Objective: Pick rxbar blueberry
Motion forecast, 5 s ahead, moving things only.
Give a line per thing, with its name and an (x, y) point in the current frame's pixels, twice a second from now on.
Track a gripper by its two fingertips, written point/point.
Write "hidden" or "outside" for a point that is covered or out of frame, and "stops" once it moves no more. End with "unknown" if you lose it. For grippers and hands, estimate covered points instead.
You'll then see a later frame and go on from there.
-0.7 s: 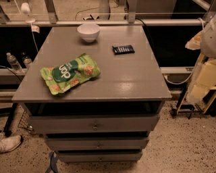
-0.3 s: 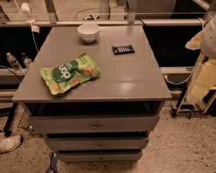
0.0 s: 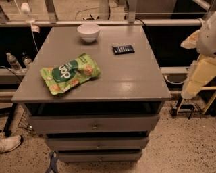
robot gripper: (185, 97)/(182, 45) (167, 80)/(162, 38) (151, 66)/(145, 31) (144, 59)/(139, 27) (138, 56)/(135, 26) (132, 55)/(133, 27) (128, 57)/(131, 31) (126, 59)/(129, 34) (124, 61)/(127, 37) (123, 62)/(126, 40) (122, 62)/(125, 43)

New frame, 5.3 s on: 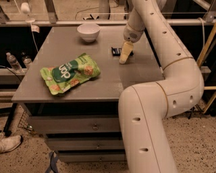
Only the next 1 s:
robot gripper: (122, 63)/(125, 46) (122, 59)/(124, 50) (122, 55)/(124, 48)

